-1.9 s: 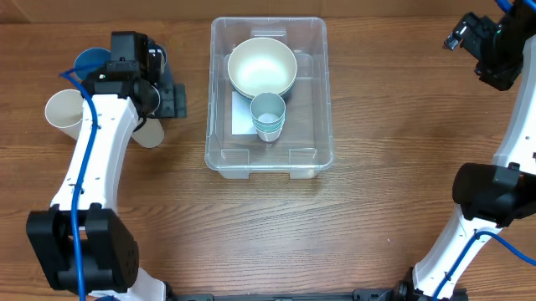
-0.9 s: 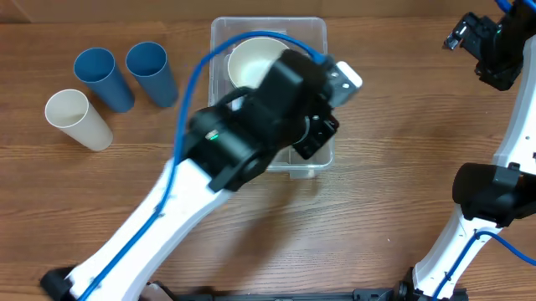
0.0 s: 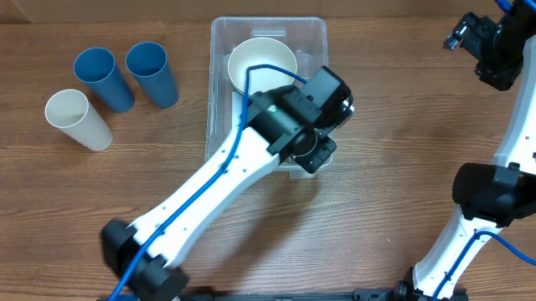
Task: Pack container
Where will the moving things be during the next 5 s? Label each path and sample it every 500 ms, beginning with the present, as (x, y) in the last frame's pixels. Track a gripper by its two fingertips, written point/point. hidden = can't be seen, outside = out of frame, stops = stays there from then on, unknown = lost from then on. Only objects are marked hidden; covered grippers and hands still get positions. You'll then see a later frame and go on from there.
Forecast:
beige cup: (78, 120) (78, 120) (78, 120) (78, 120) (78, 120) (78, 120) (78, 120) (70, 107) (248, 92) hidden hidden
robot's left gripper: (312, 148)/(312, 148) (317, 151)/(317, 151) (311, 150)/(322, 162) (318, 129)/(337, 148) (151, 75)/(188, 73) (64, 110)/(105, 97) (89, 112)/(121, 103) (113, 119)/(113, 119) (256, 99)/(256, 99) (309, 133)/(309, 133) (308, 127)/(322, 145)

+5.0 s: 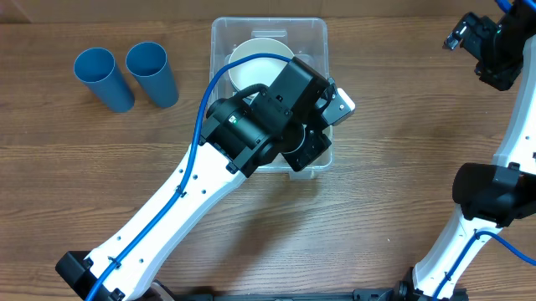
dark blue cup: (152, 74) (152, 74) (152, 74) hidden hidden (225, 136) (229, 143) stops
robot's left gripper: (308, 127)/(322, 145) (141, 34)/(183, 37) (173, 66)/(187, 68) (169, 52)/(169, 52) (239, 105)/(239, 105) (245, 139)/(245, 139) (240, 150)/(254, 155) (244, 106)/(269, 114) (84, 42)/(129, 30) (104, 62)/(141, 55) (135, 76)/(136, 76)

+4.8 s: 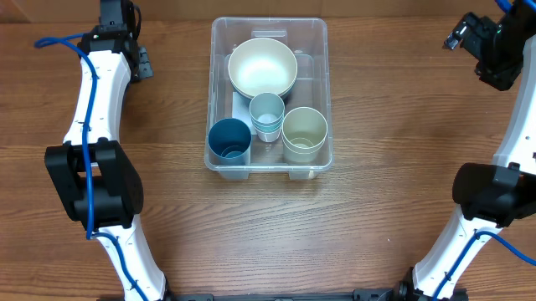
dark blue cup: hidden hidden (215, 111) (223, 128) (226, 133) (230, 137) stops
robot's left gripper: (129, 74)/(129, 74) (176, 56)/(176, 56) (226, 119)/(226, 119) (230, 119)/(248, 124) (212, 117)/(261, 133) (80, 168)/(156, 191) (130, 141)/(188, 162) (162, 170)/(205, 187) (154, 172)/(198, 183) stops
robot's right gripper: (444, 48)/(481, 76) (444, 48)/(481, 76) (444, 48)/(481, 76) (444, 48)/(481, 76) (444, 48)/(481, 76) (444, 48)/(481, 76) (444, 48)/(481, 76) (444, 48)/(481, 76) (444, 48)/(481, 76) (429, 46)/(467, 73) (392, 34)/(440, 43)

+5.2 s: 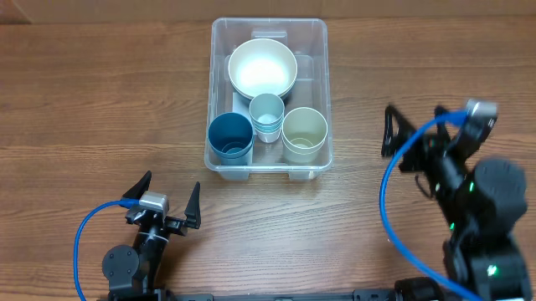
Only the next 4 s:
robot's right gripper: (387, 108)/(433, 108) (374, 168)/(415, 165) (375, 171)/(419, 167) stops

